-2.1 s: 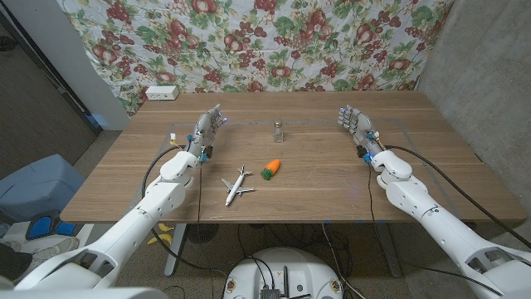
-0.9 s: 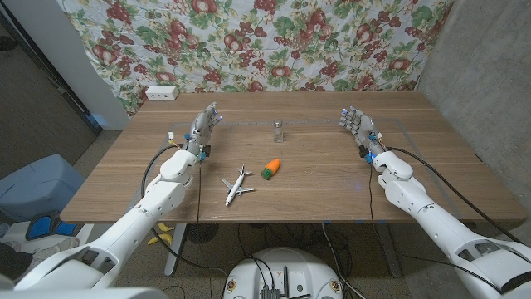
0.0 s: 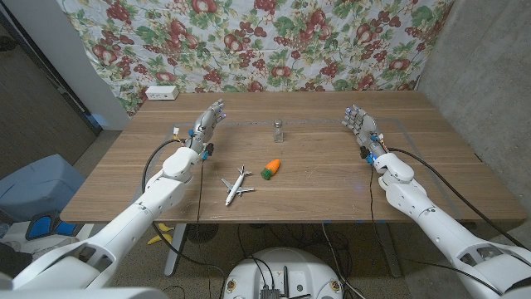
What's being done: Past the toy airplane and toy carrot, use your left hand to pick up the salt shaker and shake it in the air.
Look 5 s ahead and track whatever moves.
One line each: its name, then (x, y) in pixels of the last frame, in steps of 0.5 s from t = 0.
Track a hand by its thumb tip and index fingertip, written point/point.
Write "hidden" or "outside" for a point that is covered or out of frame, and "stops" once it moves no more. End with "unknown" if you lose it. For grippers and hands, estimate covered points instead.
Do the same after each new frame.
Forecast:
left hand: (225, 115)/(222, 100) (229, 115)/(227, 99) (233, 114)/(233, 98) (237, 114)/(238, 98) (242, 115)/(243, 100) (246, 117)/(248, 101) (251, 118)/(253, 103) (258, 116)/(256, 104) (264, 117)/(260, 106) (269, 120)/(264, 108) (271, 124)/(267, 111)

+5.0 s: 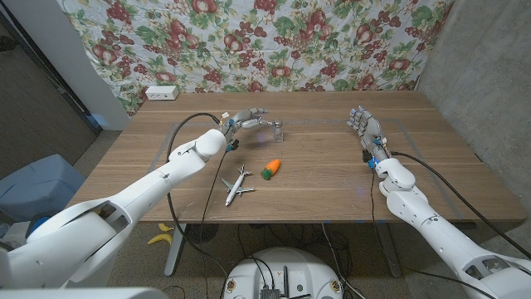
left hand: (271, 124)/(267, 111) (273, 125)/(270, 114) (274, 127)/(272, 117) (274, 128)/(274, 119) (275, 128)/(276, 121) (275, 129)/(277, 122) (275, 130)/(279, 123) (274, 130)/(279, 124) (273, 130)/(278, 124) (271, 129)/(276, 122) (269, 126)/(274, 120)

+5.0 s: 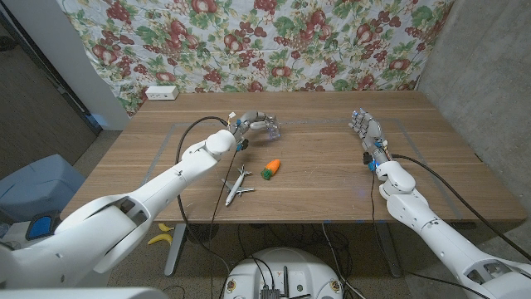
glass salt shaker: (272, 128) (269, 126) (266, 123) (263, 121) (260, 118) (256, 115) (253, 114) (251, 112) (247, 109) (241, 103) (238, 102)
left hand: (270, 126)/(275, 120) (267, 124)/(271, 118) (265, 121)/(267, 115) (262, 118)/(263, 111) (260, 115)/(259, 108) (256, 112)/(253, 105) (252, 110)/(249, 104) (250, 108)/(246, 102) (246, 104)/(241, 100) (238, 99)/(232, 95) (235, 98)/(230, 95)

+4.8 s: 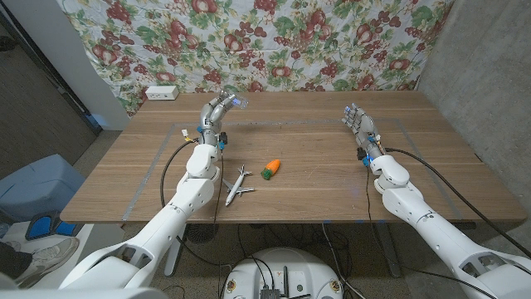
glass salt shaker: (236, 100) (241, 104) (248, 109) (253, 115) (251, 114) (248, 107) (244, 101) (244, 102) (250, 107) (253, 112) (254, 113)
left hand: (233, 97)/(227, 94) (239, 100)/(233, 96) (246, 104)/(241, 99) (253, 110)/(249, 104) (252, 109)/(248, 103) (247, 103)/(242, 98) (242, 98)/(236, 93) (242, 98)/(235, 93) (249, 103)/(244, 98) (254, 108)/(249, 101) (254, 108)/(249, 102)

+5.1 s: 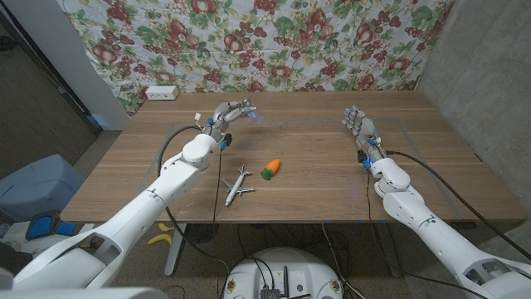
glass salt shaker: (254, 113) (248, 105) (248, 106) (249, 107) (251, 111) (253, 113) (253, 110) (246, 104) (246, 103) (254, 110) (256, 116)
left hand: (254, 108)/(249, 101) (247, 101)/(241, 96) (248, 102)/(242, 97) (249, 103)/(243, 98) (252, 106)/(247, 101) (254, 110)/(249, 103) (253, 107)/(247, 100) (246, 100)/(239, 95) (244, 100)/(238, 95) (253, 106)/(248, 100) (257, 112)/(253, 105)

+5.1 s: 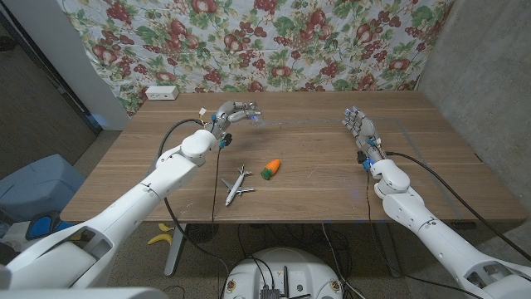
glass salt shaker: (256, 117) (254, 112) (248, 105) (245, 104) (248, 109) (253, 117) (254, 118) (249, 111) (244, 105) (241, 105) (249, 114)
left hand: (258, 113)/(254, 105) (255, 108)/(250, 101) (247, 102)/(241, 96) (245, 100)/(238, 95) (249, 105)/(243, 99) (255, 113)/(250, 106) (255, 114)/(251, 107) (250, 107)/(245, 100) (243, 101)/(237, 96) (241, 100)/(235, 96) (250, 109)/(245, 102)

